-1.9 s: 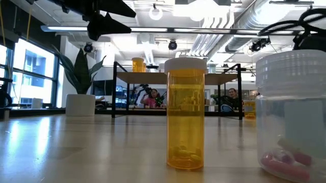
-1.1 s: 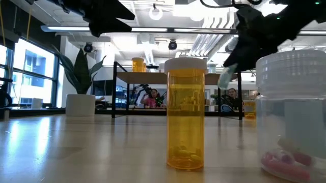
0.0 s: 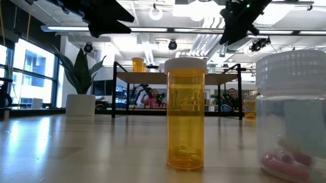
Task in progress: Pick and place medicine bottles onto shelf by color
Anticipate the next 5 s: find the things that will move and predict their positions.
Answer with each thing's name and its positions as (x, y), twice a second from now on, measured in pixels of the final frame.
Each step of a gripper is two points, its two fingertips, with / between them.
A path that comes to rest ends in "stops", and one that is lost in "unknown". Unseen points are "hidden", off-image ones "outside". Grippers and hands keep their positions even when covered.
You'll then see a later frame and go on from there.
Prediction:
pale teal pill bottle: (224, 49) (215, 65) (216, 67) stops
robot's right gripper: (220, 45)/(224, 46) (212, 61)/(215, 62) (213, 64)/(217, 65) stops

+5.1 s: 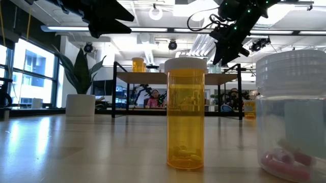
robot's left gripper: (131, 31)/(134, 20) (131, 31)/(134, 21) (131, 31)/(134, 21) (132, 30)/(133, 18) (113, 30)/(104, 10) outside outside outside outside outside outside
robot's right gripper: (213, 65)/(218, 67) (211, 60)/(218, 63) (218, 45)/(224, 48) (230, 50)/(233, 55) (221, 50)/(223, 58) (218, 43)/(220, 51) (219, 42)/(220, 50) stops

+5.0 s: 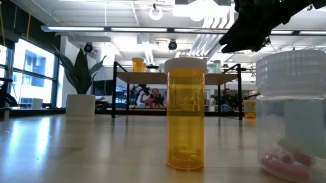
clear white pill bottle: hidden hidden hidden (87, 58) (152, 46) (156, 29) (158, 32) (160, 56) (161, 60) (162, 63) (162, 66)
robot's left gripper: outside outside outside (99, 57)/(89, 53) (153, 43)/(153, 42) (155, 27)/(156, 26) (156, 30)/(158, 29) (159, 55)/(161, 54) (160, 52)/(162, 50) (161, 63)/(163, 61) (161, 67)/(164, 65)
robot's right gripper: (220, 44)/(221, 52) (220, 44)/(222, 52) (220, 44)/(222, 53) (220, 45)/(222, 53) (222, 47)/(223, 54) (221, 47)/(223, 54) (221, 47)/(223, 54) (223, 50)/(225, 57) stops

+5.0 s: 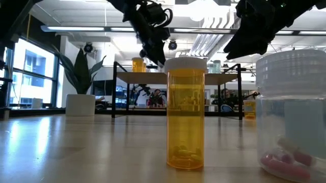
robot's left gripper: (161, 67)/(164, 65) (162, 67)/(164, 65) (161, 67)/(164, 65) (157, 53)/(160, 51) (162, 48)/(163, 42) (169, 41)/(169, 33) (171, 49)/(171, 40) (179, 36)/(178, 23) (182, 31)/(182, 18) (182, 34)/(182, 22) (182, 34)/(182, 22)
robot's right gripper: (224, 52)/(226, 59) (224, 53)/(227, 59) (225, 53)/(227, 59) (224, 53)/(227, 59) (225, 53)/(227, 59) (226, 54)/(228, 60) (248, 51)/(248, 63) (300, 39)/(299, 58) outside outside outside

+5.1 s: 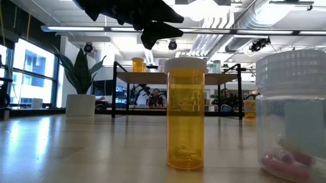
slim amber pill bottle: hidden hidden hidden hidden hidden hidden (203, 29) (204, 26) (204, 20) (200, 28) (196, 49)
robot's left gripper: (182, 34)/(182, 22) (182, 36)/(183, 25) (182, 36)/(183, 25) (182, 36)/(183, 25) (166, 36)/(167, 26) (146, 37)/(146, 31) (142, 56)/(142, 49) (139, 61)/(137, 53) stops
robot's right gripper: outside outside outside outside outside (309, 39)/(313, 50) (215, 30)/(218, 38) (204, 21)/(208, 25) (205, 15)/(209, 19) (199, 20)/(203, 22) (195, 45)/(199, 46)

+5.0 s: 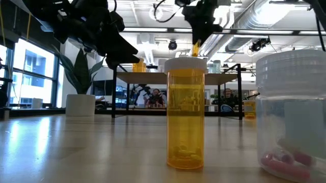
robot's right gripper: (195, 45)/(199, 46) (192, 60)/(196, 61) (193, 63)/(197, 64) (192, 64)/(196, 65) (192, 65)/(196, 66) (191, 65)/(197, 67) (190, 65)/(196, 66) (194, 48)/(199, 50) (204, 30)/(207, 33) (207, 19)/(209, 22) (208, 16)/(211, 18)

